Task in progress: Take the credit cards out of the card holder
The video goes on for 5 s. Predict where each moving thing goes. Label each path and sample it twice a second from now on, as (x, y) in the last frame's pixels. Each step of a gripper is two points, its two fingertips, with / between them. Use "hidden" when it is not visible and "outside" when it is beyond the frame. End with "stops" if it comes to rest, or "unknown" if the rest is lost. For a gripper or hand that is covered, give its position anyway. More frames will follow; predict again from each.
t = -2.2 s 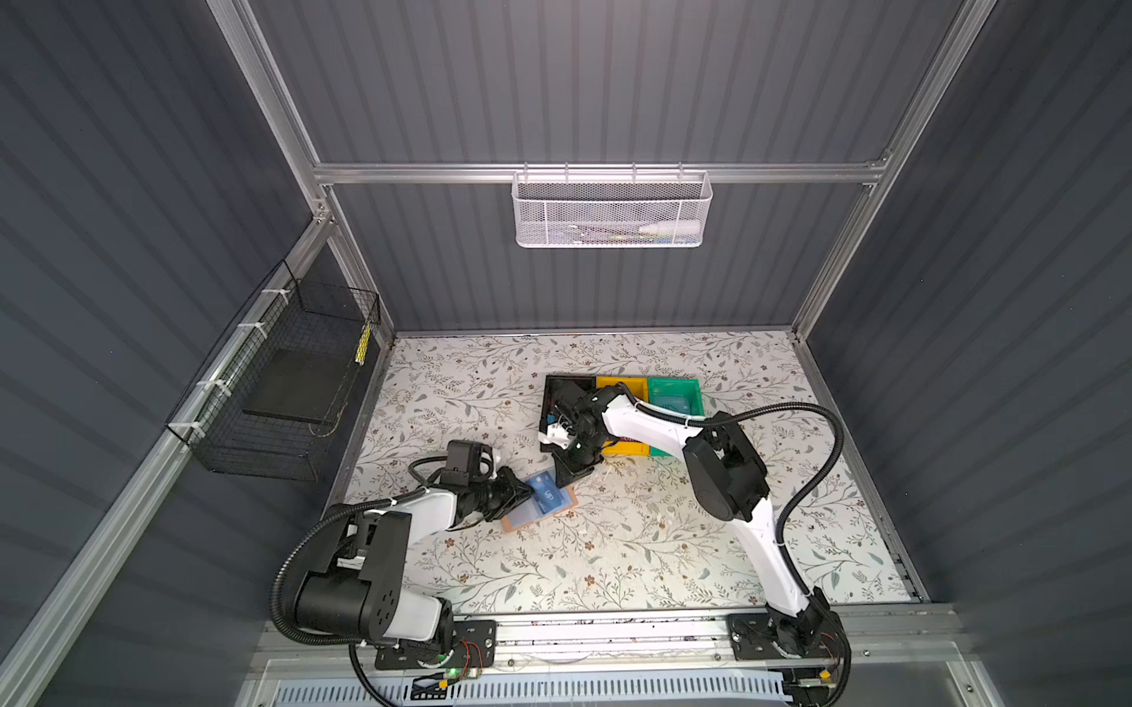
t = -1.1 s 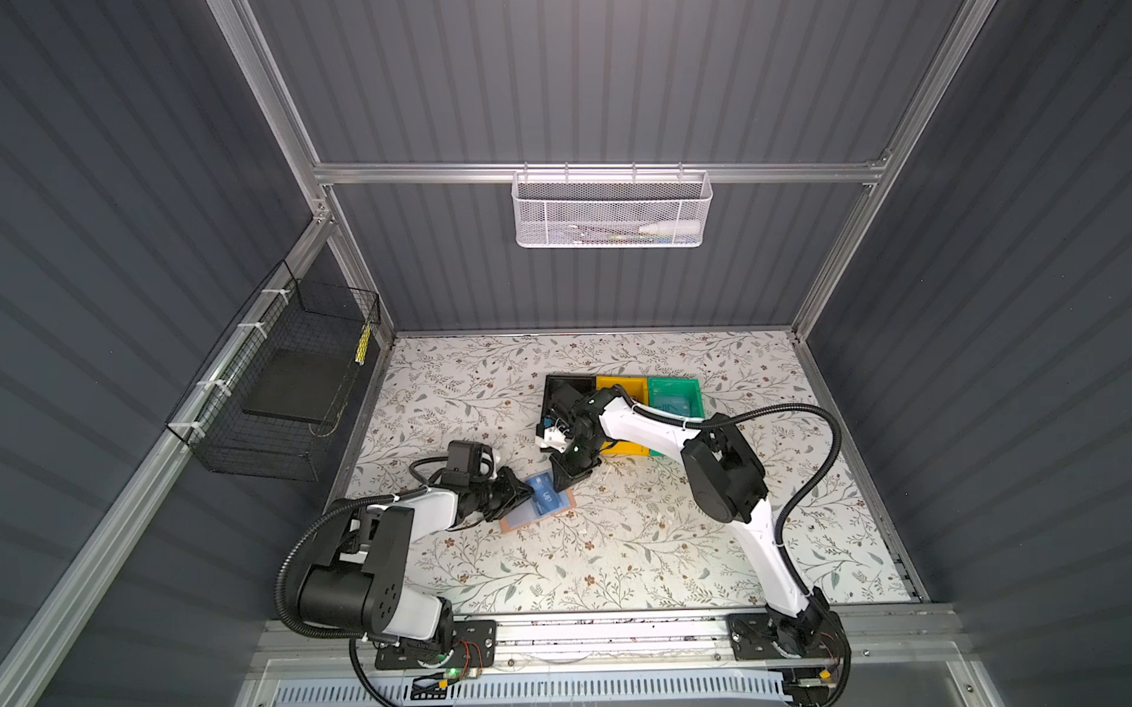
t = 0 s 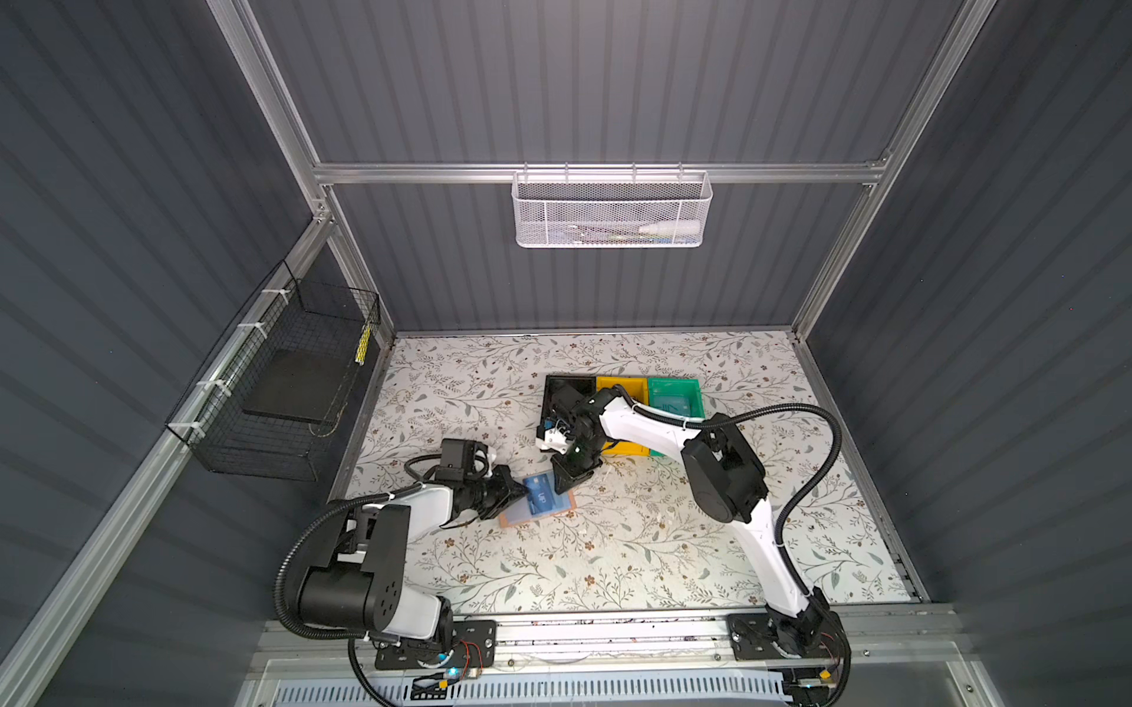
blue credit card: (541, 495) (528, 497) (514, 499) (518, 479) (539, 442) (549, 430) (555, 437) (562, 436) (573, 429) stops
left gripper: (525, 493)/(527, 490) (514, 493)/(516, 489) (504, 493)/(505, 488) (509, 474)/(509, 468) (528, 439)/(528, 434) (536, 431)/(536, 425) (538, 445)/(539, 437) (533, 461)/(535, 455) stops
right gripper: (555, 493)/(561, 493) (551, 488)/(557, 488) (547, 484)/(554, 484) (559, 458)/(567, 459) (562, 430)/(571, 436) (552, 425)/(559, 433) (554, 425)/(559, 430) (564, 423)/(569, 428) (578, 419)/(583, 423) stops

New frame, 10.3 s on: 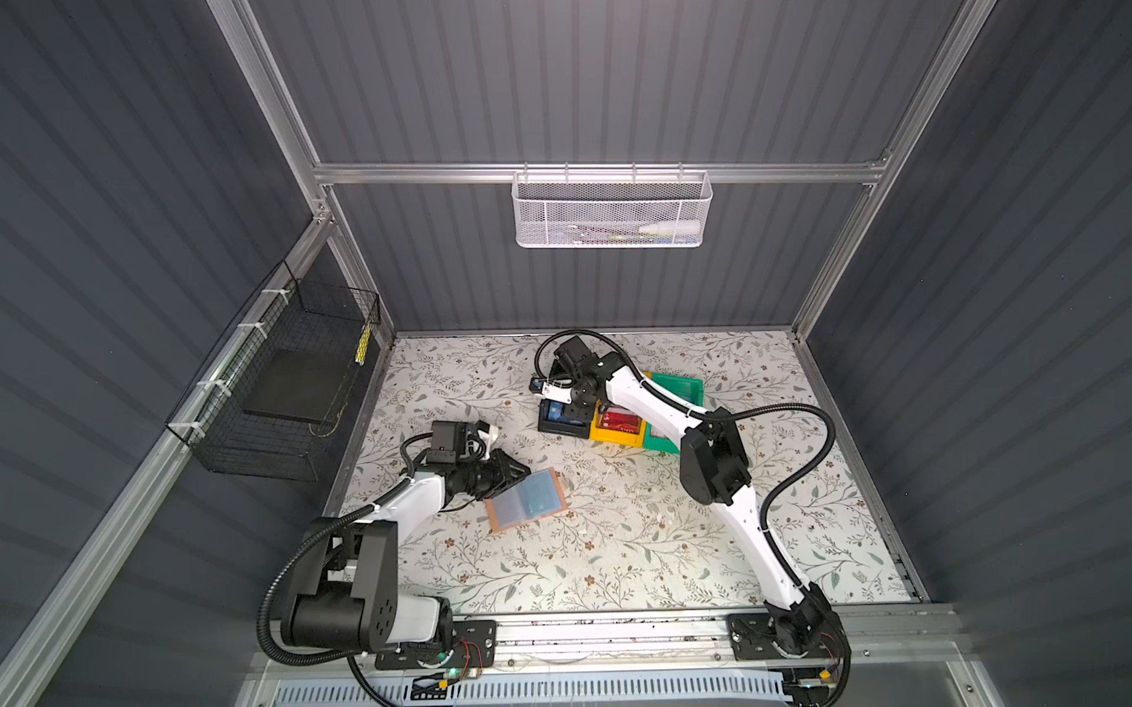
left gripper: (529, 472)/(531, 468) (529, 474)/(531, 471) (527, 480)/(529, 476) (522, 493)/(524, 489) stops
right gripper: (573, 417)/(587, 419) (574, 421)/(588, 422) (573, 433)/(587, 435) (564, 461)/(574, 462) (554, 488)/(562, 490) (555, 495)/(562, 495) (556, 490)/(563, 490) (557, 486)/(564, 486) (553, 484)/(560, 484) (550, 495)/(557, 495) (550, 495)/(557, 495)

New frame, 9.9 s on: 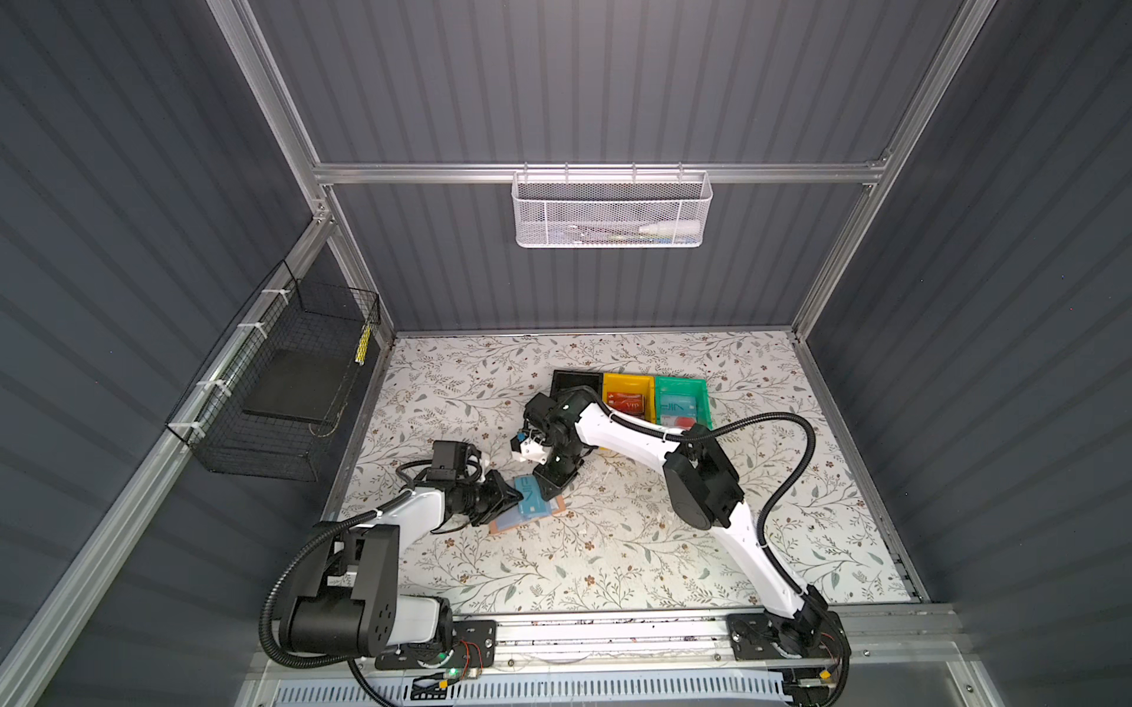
teal credit card: (531, 495) (527, 496) (524, 497) (518, 499) (508, 500) (512, 500) (518, 500) stops
left gripper: (522, 500)/(524, 495) (519, 501)/(520, 496) (517, 503)/(517, 496) (510, 504)/(510, 497) (499, 503)/(499, 497) (503, 503)/(503, 498) (509, 505)/(510, 499) stops

